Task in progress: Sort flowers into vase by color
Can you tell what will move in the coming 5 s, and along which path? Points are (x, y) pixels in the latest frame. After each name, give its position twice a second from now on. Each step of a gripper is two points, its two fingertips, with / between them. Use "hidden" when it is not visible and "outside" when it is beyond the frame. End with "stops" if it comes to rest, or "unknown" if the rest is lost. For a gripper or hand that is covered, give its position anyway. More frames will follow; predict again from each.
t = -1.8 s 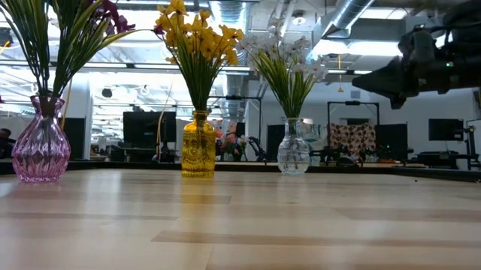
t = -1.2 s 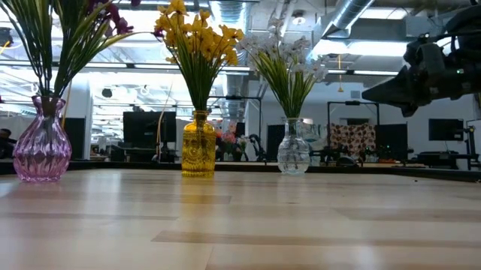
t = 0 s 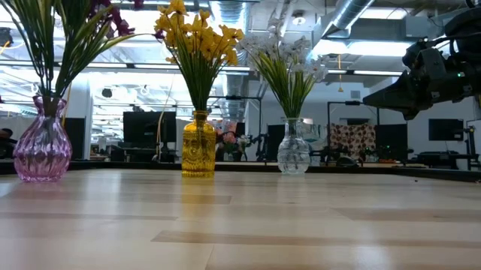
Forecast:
pink glass vase: (44, 144) (44, 144) (44, 144) (44, 144) (44, 144) (56, 144) (76, 155) (85, 160) stops
purple flower bouquet: (60, 40) (61, 40) (61, 40) (61, 40) (61, 40) (114, 44) (215, 122) (259, 160) stops
robot's left gripper: outside outside outside outside (90, 8)/outside (116, 11)/outside (112, 15)/outside (107, 28)/outside (113, 31)/outside (130, 59)/(110, 27) (136, 118)/(114, 102)

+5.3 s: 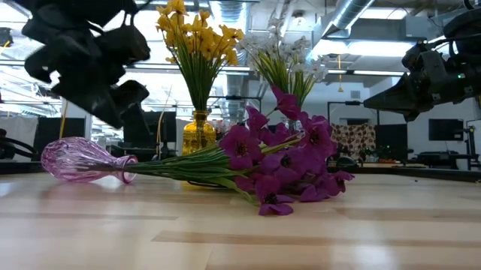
pink glass vase: (85, 160) (85, 160) (85, 160) (85, 160) (86, 160) (101, 160) (112, 159) stops
purple flower bouquet: (259, 160) (259, 160) (259, 160) (259, 160) (262, 160) (285, 160) (298, 160) stops
robot's left gripper: (146, 132)/(121, 125) (149, 162)/(124, 164) (141, 173)/(116, 177) (139, 173)/(117, 178) (135, 174)/(125, 176) (146, 169)/(139, 170) (155, 164)/(150, 164) stops
robot's right gripper: (364, 107)/(364, 107) (364, 107)/(364, 107) (364, 107)/(364, 107) (364, 107)/(364, 107) (364, 107)/(364, 107) (364, 107)/(364, 107) (364, 106)/(364, 107) (360, 85)/(360, 86) (363, 63)/(360, 77) (366, 91)/(358, 109) (367, 131)/(357, 145)

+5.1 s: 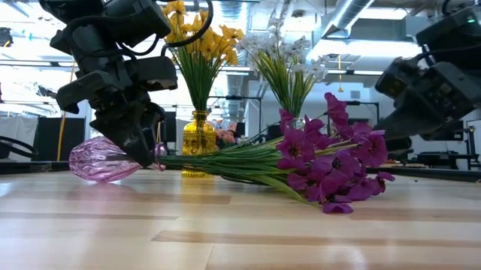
pink glass vase: (113, 159) (116, 158) (118, 157) (127, 156) (153, 143) (166, 135) (178, 128) (198, 100) (217, 86) (250, 85) (282, 90)
purple flower bouquet: (299, 160) (287, 157) (291, 154) (307, 140) (331, 110) (336, 90) (342, 70) (339, 34) (337, 12) (328, 4) (323, 3)
robot's left gripper: (156, 164)/(149, 165) (159, 163)/(151, 163) (160, 161)/(154, 162) (168, 156)/(162, 156) (192, 137)/(188, 135) (203, 127)/(200, 125) (210, 119)/(208, 117) (232, 85)/(234, 79) (238, 61)/(240, 54) (268, 63)/(271, 57) (298, 54)/(303, 48)
robot's right gripper: (364, 139)/(354, 152) (311, 166)/(306, 170) (289, 160)/(286, 164) (294, 122)/(288, 133) (323, 88)/(313, 104) (341, 58)/(330, 76) (372, 43)/(358, 61) (387, 26)/(373, 42) (387, 8)/(378, 21) (403, 25)/(399, 37) (381, 80)/(378, 93)

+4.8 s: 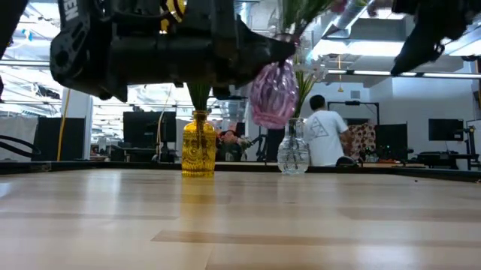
pink glass vase: (275, 86) (292, 96) (303, 109) (309, 126) (317, 138) (311, 143) (309, 146) stops
purple flower bouquet: (319, 0) (328, 8) (342, 14) (326, 22) (299, 28) (301, 31) (303, 34) stops
robot's left gripper: (286, 56)/(291, 49) (306, 65)/(311, 60) (322, 77)/(328, 74) (320, 92)/(326, 90) (316, 109)/(323, 109) (316, 111)/(323, 109) (314, 110)/(325, 106) (310, 110)/(321, 105) (285, 110)/(291, 106) (256, 99)/(257, 97) (188, 66)/(188, 64)
robot's right gripper: (396, 60)/(393, 72) (358, 103)/(357, 115) (316, 96)/(315, 106) (315, 91)/(313, 103) (312, 90)/(311, 104) (321, 113)/(321, 124) (321, 114)/(322, 124) (321, 114)/(322, 124) (323, 115)/(323, 125) (349, 102)/(347, 114) (383, 71)/(376, 83)

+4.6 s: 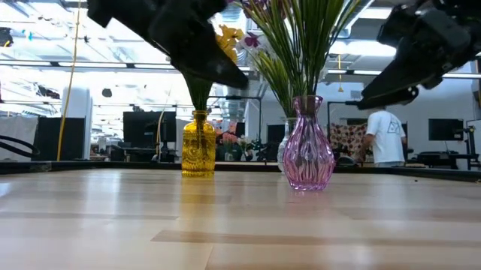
robot's left gripper: (248, 90)/(248, 87) (175, 69)/(174, 67) (150, 74)/(150, 74) (134, 67)/(134, 67) (125, 61)/(125, 61) (120, 59)/(120, 59) stops
robot's right gripper: (358, 98)/(355, 109) (386, 71)/(379, 81) (387, 104)/(386, 104) (391, 93)/(391, 93) (391, 94)/(390, 95) (382, 86)/(382, 87) (382, 90)/(382, 90) (374, 78)/(374, 79) stops

